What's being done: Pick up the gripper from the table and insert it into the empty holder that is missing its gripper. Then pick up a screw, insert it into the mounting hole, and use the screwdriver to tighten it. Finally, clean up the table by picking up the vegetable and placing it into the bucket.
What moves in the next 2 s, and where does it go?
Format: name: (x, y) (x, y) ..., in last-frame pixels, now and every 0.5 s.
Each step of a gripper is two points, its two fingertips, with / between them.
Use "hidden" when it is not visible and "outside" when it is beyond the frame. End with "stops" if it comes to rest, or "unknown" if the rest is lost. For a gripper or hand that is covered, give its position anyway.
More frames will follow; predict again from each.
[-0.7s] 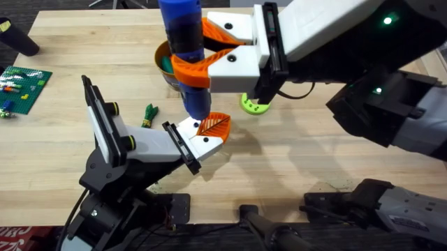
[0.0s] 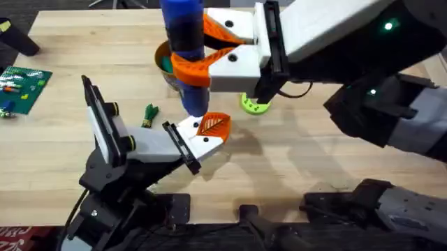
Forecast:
blue electric screwdriver: (188, 51) (182, 59) stops
right gripper: (172, 55)/(180, 27) (166, 63)/(172, 34) stops

